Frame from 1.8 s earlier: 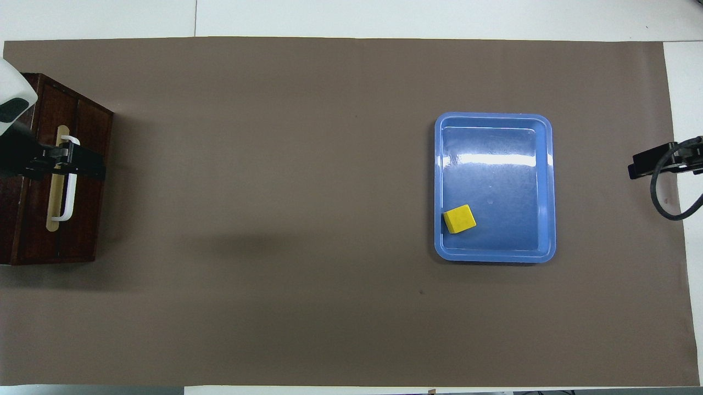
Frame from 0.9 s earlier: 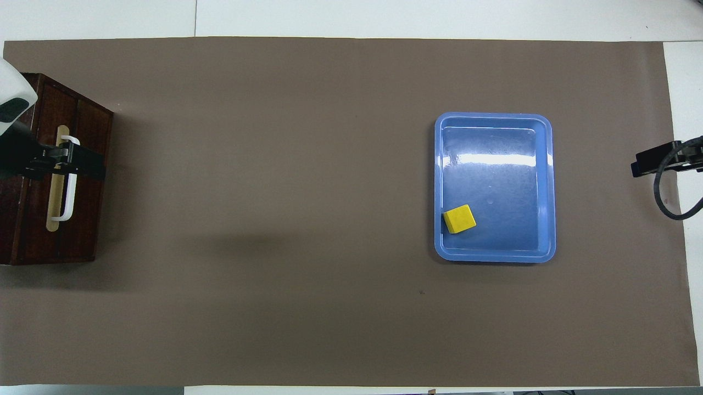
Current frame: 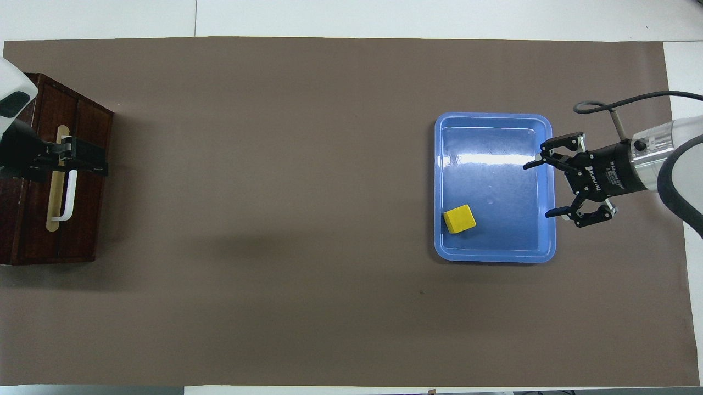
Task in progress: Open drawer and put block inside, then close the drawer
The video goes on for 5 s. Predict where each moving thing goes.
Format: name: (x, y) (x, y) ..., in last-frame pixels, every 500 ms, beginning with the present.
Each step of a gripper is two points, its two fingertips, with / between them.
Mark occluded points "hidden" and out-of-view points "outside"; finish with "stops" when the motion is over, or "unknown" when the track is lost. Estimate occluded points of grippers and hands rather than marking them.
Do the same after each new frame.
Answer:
wooden drawer with white handle: (24, 174) (24, 174) (24, 174) (24, 174) (24, 174) (24, 174) (28, 174) (37, 174) (46, 174) (56, 175) (67, 176)
robot's left gripper: (102, 170)/(43, 177) (121, 172)/(65, 171) (127, 178)/(73, 168) (118, 174)/(66, 161) (114, 173)/(65, 160) (118, 173)/(69, 159) (126, 173)/(78, 158) (139, 172)/(91, 157) (148, 172)/(102, 157) (161, 172)/(114, 158) (174, 176)/(129, 162)
robot's right gripper: (548, 211)/(526, 167) (512, 217)/(497, 176) (489, 199)/(477, 160) (475, 210)/(461, 173) (476, 224)/(461, 187) (477, 235)/(461, 199) (480, 233)/(465, 196) (478, 232)/(463, 195) (473, 237)/(458, 201) stops

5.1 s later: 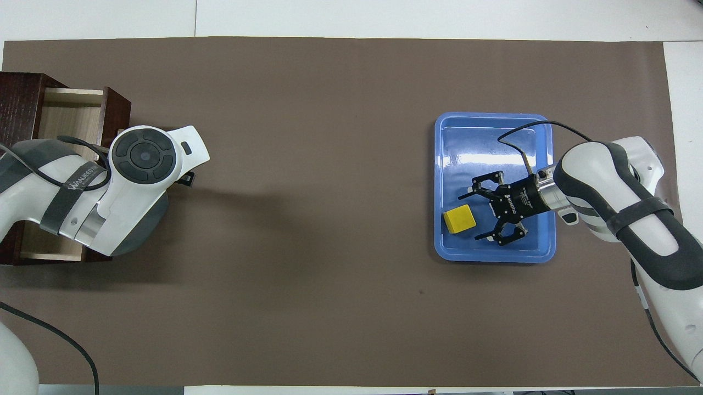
yellow block: (459, 219) (459, 219) (460, 213) (459, 187) (432, 159) (384, 152) (337, 144) (319, 148) (313, 155) (312, 157) (306, 162)
robot's left gripper: (175, 176)/(130, 162) (177, 177)/(132, 163) (182, 178)/(137, 164) (180, 174)/(134, 159) (163, 167)/(112, 150) (169, 146)/(113, 144) (200, 132)/(155, 161) (234, 112)/(215, 160) (259, 109)/(259, 159) (285, 130)/(289, 180) (292, 136)/(298, 185)
robot's right gripper: (474, 236)/(459, 199) (474, 235)/(459, 200) (467, 229)/(458, 208) (468, 199)/(461, 176) (428, 162)/(422, 134) (362, 157)/(360, 128) (330, 159)/(331, 129) (327, 165)/(327, 135) (321, 172)/(320, 143) (320, 173)/(319, 143) (310, 181)/(309, 151)

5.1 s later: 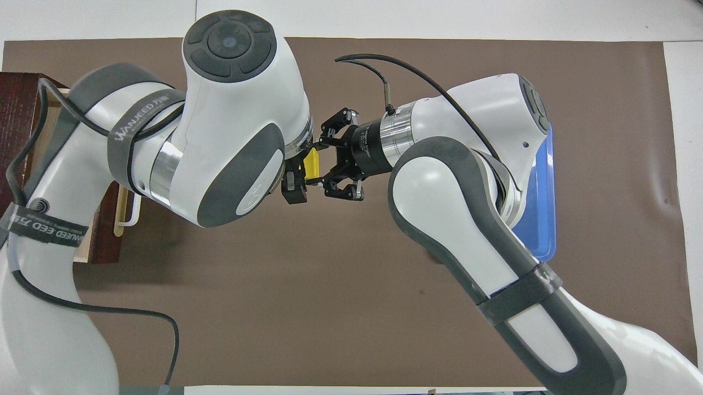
yellow block: (304, 163) (303, 163) (304, 162) (299, 160) (246, 141) (159, 124) (70, 133) (62, 160) (76, 173) (83, 176) (83, 176)
robot's left gripper: (294, 137)/(299, 187) (294, 144)/(298, 182) (296, 149)/(298, 179) (293, 148)/(296, 177) (259, 133)/(261, 162) (153, 105)/(151, 135) (63, 122)/(57, 152) (62, 147)/(57, 176) (72, 160)/(69, 187) (82, 163)/(80, 189) (80, 163)/(78, 190)
robot's right gripper: (310, 180)/(309, 151) (310, 180)/(309, 151) (311, 179)/(310, 149) (308, 189)/(306, 145) (308, 192)/(305, 141) (364, 155)/(366, 104) (482, 141)/(464, 93) (579, 146)/(535, 119) (667, 156)/(607, 155) (688, 195)/(627, 203) (700, 183)/(640, 187)

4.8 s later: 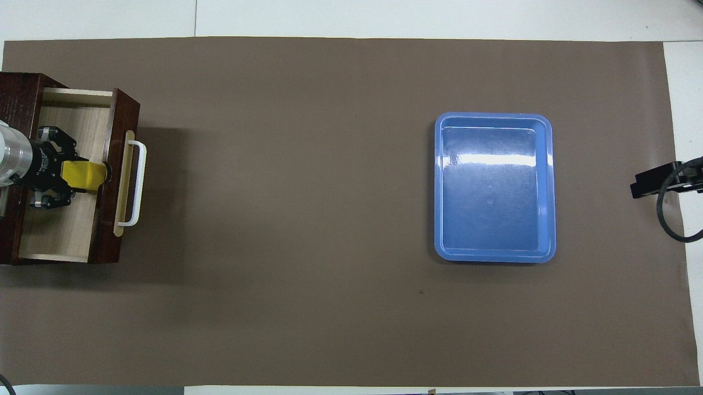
yellow block: (83, 176) (81, 178) (84, 179) (85, 179) (85, 179) (85, 179) (85, 179) (75, 178) (39, 173) hidden hidden
wooden drawer with white handle: (78, 176) (78, 176) (78, 176) (78, 176) (78, 176) (78, 176) (78, 176) (70, 176) (36, 174) (28, 174) (24, 174)
robot's left gripper: (82, 163)/(79, 189) (78, 165)/(76, 192) (81, 166)/(79, 192) (83, 166)/(80, 194) (55, 149)/(49, 198) (97, 134)/(88, 185) (132, 146)/(126, 192) (110, 144)/(104, 190) (66, 143)/(60, 189) (44, 146)/(38, 192) (40, 147)/(28, 195)

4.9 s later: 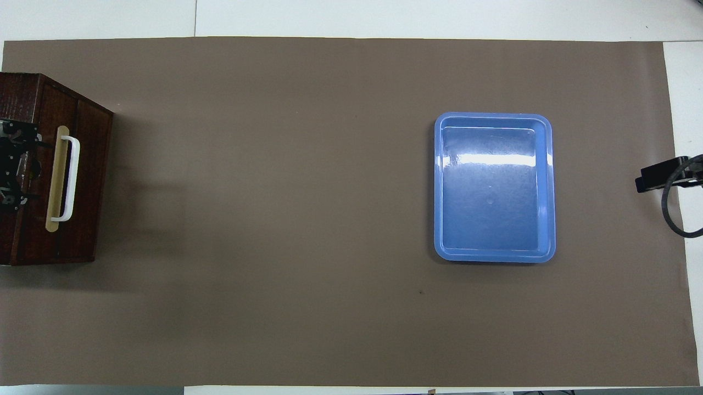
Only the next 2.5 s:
robot's left gripper: (44, 147)/(34, 194) (52, 143)/(24, 191) (55, 140)/(9, 174) (59, 172)/(2, 181) (57, 180)/outside (79, 172)/(20, 173)

